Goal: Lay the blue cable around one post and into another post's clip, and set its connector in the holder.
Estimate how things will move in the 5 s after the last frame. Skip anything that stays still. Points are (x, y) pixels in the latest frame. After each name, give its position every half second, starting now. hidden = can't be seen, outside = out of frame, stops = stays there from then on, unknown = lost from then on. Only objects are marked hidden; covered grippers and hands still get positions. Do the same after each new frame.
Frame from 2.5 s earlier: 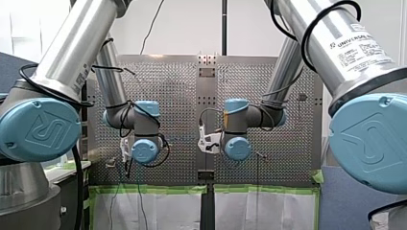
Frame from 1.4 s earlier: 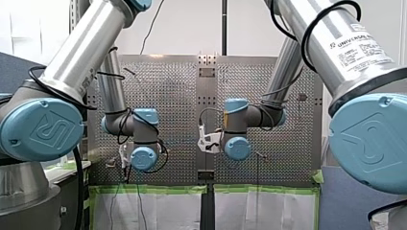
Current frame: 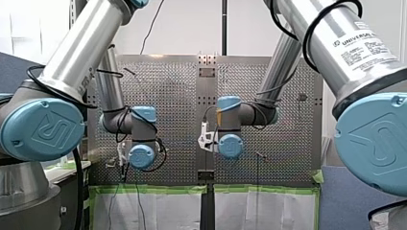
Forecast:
blue cable: (139, 186) (139, 175) (138, 163) (134, 149) (126, 140) (121, 132) (117, 126) (111, 121) stops
robot's left gripper: (157, 144) (152, 131) (145, 110) (136, 91) (129, 73) (123, 51) (119, 50) (112, 52) (104, 58) (108, 68) (113, 76)
robot's right gripper: (226, 140) (222, 119) (217, 98) (208, 82) (199, 71) (188, 66) (185, 57) (177, 61) (180, 63) (182, 70) (194, 73)

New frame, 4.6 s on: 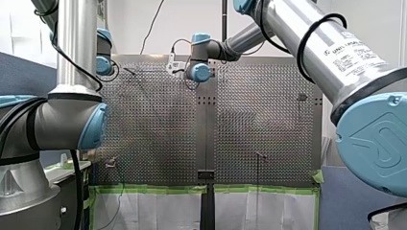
blue cable: (107, 122) (110, 121) (113, 121) (116, 122) (118, 122) (121, 120) (126, 119) (133, 117) (142, 115) (149, 114) (153, 115)
robot's left gripper: (109, 70) (113, 76) (117, 82) (121, 87) (125, 86) (123, 91) stops
robot's right gripper: (182, 71) (198, 75) (198, 78) (193, 89) (193, 95) (198, 106) (207, 116) (221, 126) (241, 136) (258, 145) (254, 154)

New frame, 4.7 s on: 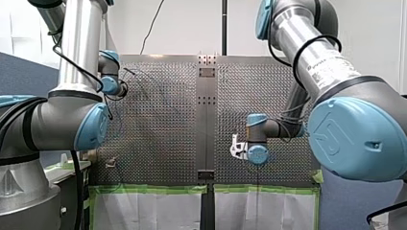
blue cable: (150, 114) (156, 116) (163, 117) (164, 116) (166, 116) stops
robot's left gripper: (122, 91) (122, 91) (122, 91) (122, 91) (122, 92) (123, 92) (123, 92) (122, 92) (109, 95) (118, 94) (121, 92)
robot's right gripper: (254, 149) (264, 165) (280, 173) (283, 158) (287, 165) (285, 162) (283, 161) stops

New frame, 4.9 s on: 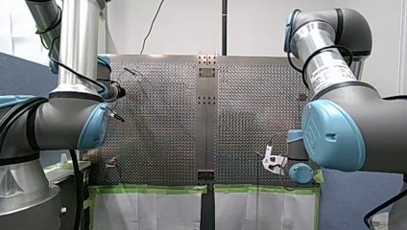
robot's left gripper: (121, 92) (120, 88) (118, 84) (110, 64) (107, 33) (118, 34) (121, 45) (119, 52) (123, 54) (127, 55) (126, 57)

